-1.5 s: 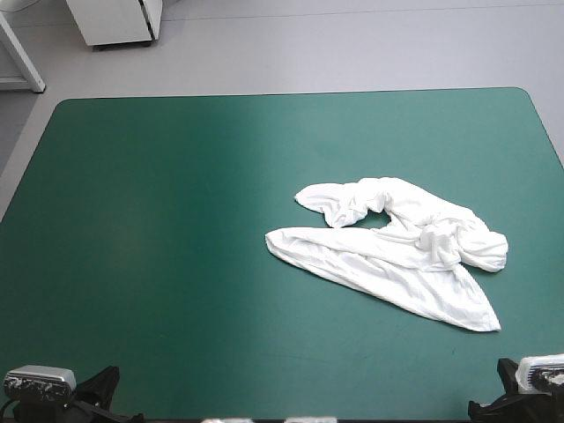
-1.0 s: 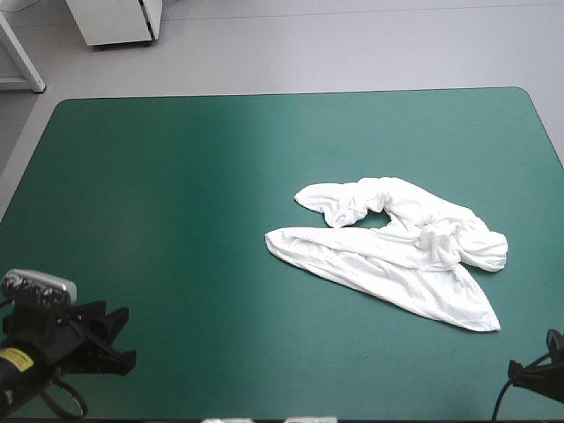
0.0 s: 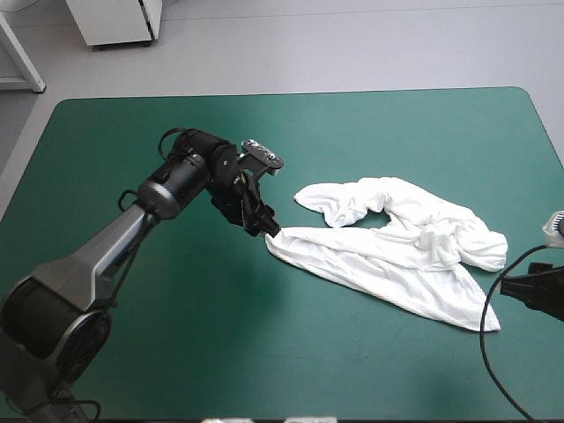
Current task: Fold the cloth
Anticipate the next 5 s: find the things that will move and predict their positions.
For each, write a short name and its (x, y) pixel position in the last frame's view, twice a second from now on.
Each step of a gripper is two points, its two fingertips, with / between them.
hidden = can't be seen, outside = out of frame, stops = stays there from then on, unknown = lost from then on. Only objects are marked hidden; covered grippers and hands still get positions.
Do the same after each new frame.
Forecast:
white T-shirt: (405, 249) (405, 249) (405, 249) (406, 249) (406, 249) (407, 249) (396, 239) (380, 225) (360, 210) (295, 191) (273, 201)
left gripper: (270, 216)/(263, 234) (278, 222)/(270, 237) (286, 228)/(277, 239) (292, 233)/(283, 241) (294, 237)/(287, 243) (296, 240)/(291, 245) (277, 215)/(275, 219) (250, 178)/(250, 182) (226, 144)/(227, 148) outside outside
right gripper: (531, 265)/(562, 273) (531, 265)/(562, 273) (530, 265)/(562, 273) (522, 272)/(554, 281) (501, 291)/(530, 301) (479, 310)/(507, 321) (473, 290)/(494, 299) (474, 255)/(485, 261) (474, 222)/(477, 226) outside outside

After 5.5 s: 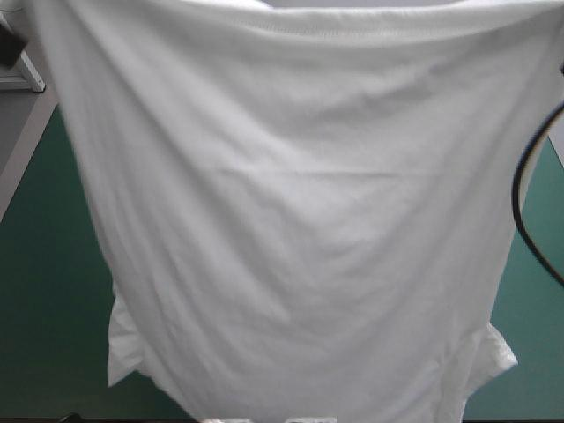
white T-shirt: (300, 198) (315, 94) (320, 68) (318, 94) (327, 117) (322, 156) (320, 197) (321, 214) (322, 224) (322, 233) (323, 235)
left gripper: outside outside outside outside (225, 96)/(228, 99) (200, 175)/(203, 178) (190, 255)/(193, 259) (187, 249)/(198, 252) (185, 217)/(206, 219) (184, 185)/(213, 186) (189, 181)/(217, 184)
right gripper: outside outside outside outside (427, 133)/(431, 134) (434, 203)/(438, 205) (451, 267)/(454, 270) (453, 257)/(465, 261) (452, 225)/(475, 231) (450, 193)/(484, 200) (448, 184)/(484, 191)

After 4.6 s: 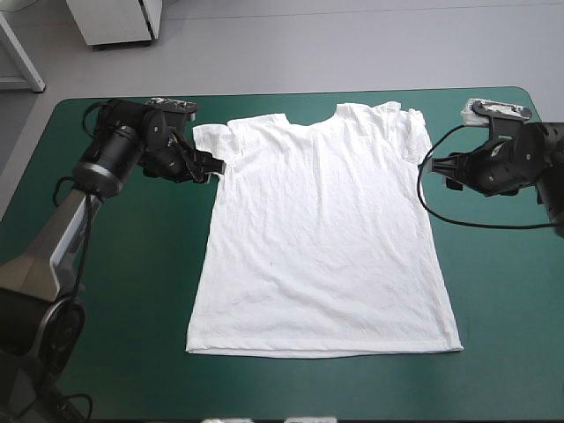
white T-shirt: (323, 235) (323, 235) (323, 235) (323, 235) (323, 235) (323, 235) (323, 235) (323, 232) (323, 211) (316, 130) (307, 80)
left gripper: (183, 177)/(215, 178) (190, 183)/(218, 186) (197, 188)/(221, 194) (203, 192)/(223, 201) (206, 193)/(225, 201) (211, 195)/(227, 201) (221, 198)/(228, 200) (224, 186)/(229, 187) (211, 133)/(216, 133) (187, 62)/(192, 65) (199, 13)/(203, 15)
right gripper: (449, 185)/(486, 193) (448, 183)/(484, 190) (446, 182)/(481, 188) (440, 182)/(474, 187) (423, 188)/(453, 191) (408, 194)/(433, 195) (406, 196)/(420, 196) (409, 188)/(413, 188) (427, 131)/(432, 133) (449, 73)/(454, 75) (430, 35)/(434, 37)

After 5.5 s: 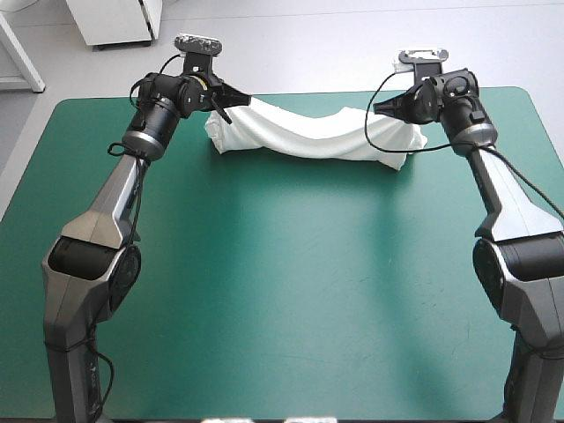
white T-shirt: (316, 134) (317, 146) (319, 177) (321, 208) (323, 234) (323, 234) (323, 234) (324, 234) (324, 234) (316, 234) (313, 234)
left gripper: (221, 105)/(226, 107) (208, 155)/(213, 157) (201, 193)/(211, 194) (194, 230)/(209, 230) (186, 256)/(205, 254) (173, 228)/(192, 226) (161, 204)/(181, 202) (161, 204)/(181, 202) (161, 204)/(181, 202) (162, 204)/(181, 202) (163, 213)/(184, 211)
right gripper: (405, 118)/(409, 120) (410, 175)/(414, 177) (415, 211)/(430, 214) (420, 247)/(445, 250) (428, 270)/(462, 275) (447, 238)/(481, 245) (461, 211)/(493, 220) (445, 216)/(470, 221) (448, 209)/(453, 209) (400, 204)/(406, 204) (383, 222)/(396, 223)

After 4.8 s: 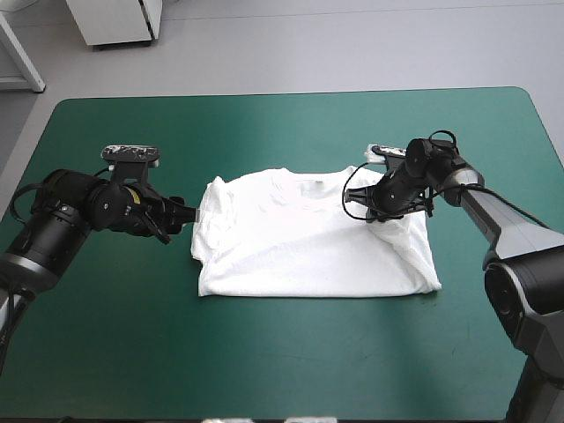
white T-shirt: (313, 234) (313, 234) (313, 234) (313, 234) (313, 234) (313, 234) (313, 234) (313, 233) (312, 231) (312, 219) (313, 205)
left gripper: (162, 204)/(182, 202) (164, 230)/(189, 231) (175, 252)/(203, 256) (192, 271)/(221, 279) (196, 289)/(219, 294) (206, 291)/(211, 293) (206, 291)/(211, 293) (206, 290)/(211, 291) (205, 283)/(211, 285) (213, 251)/(219, 252) (224, 211)/(229, 212)
right gripper: (368, 219)/(377, 219) (414, 229)/(437, 232) (440, 246)/(468, 252) (454, 269)/(481, 276) (454, 270)/(481, 277) (449, 272)/(478, 279) (422, 281)/(454, 286) (418, 286)/(441, 290) (422, 272)/(431, 274) (418, 242)/(423, 244) (411, 209)/(416, 210)

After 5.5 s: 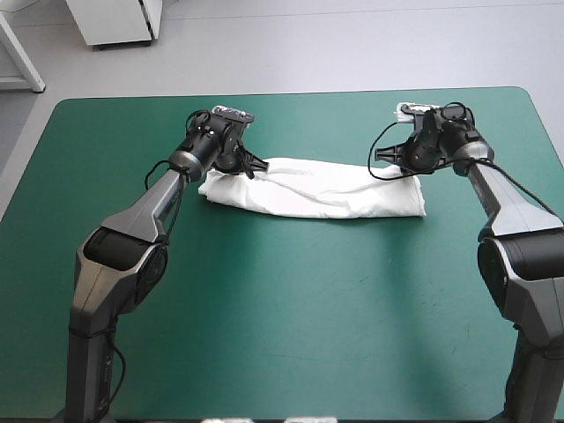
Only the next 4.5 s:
white T-shirt: (314, 189) (314, 189) (314, 189) (314, 189) (314, 189) (314, 189) (313, 189) (312, 186) (312, 176) (309, 170)
left gripper: (234, 168)/(240, 169) (227, 143)/(244, 147) (265, 151)/(278, 152) (305, 182)/(311, 183) (310, 202)/(316, 202) (310, 202)/(316, 202) (310, 202)/(316, 202) (311, 202)/(316, 202) (313, 203)/(318, 203) (297, 190)/(302, 190)
right gripper: (405, 173)/(409, 174) (402, 155)/(427, 161) (422, 152)/(452, 159) (426, 152)/(456, 159) (425, 155)/(455, 165) (419, 179)/(444, 190) (406, 196)/(427, 206) (396, 184)/(409, 189) (390, 155)/(397, 160) (381, 137)/(384, 143)

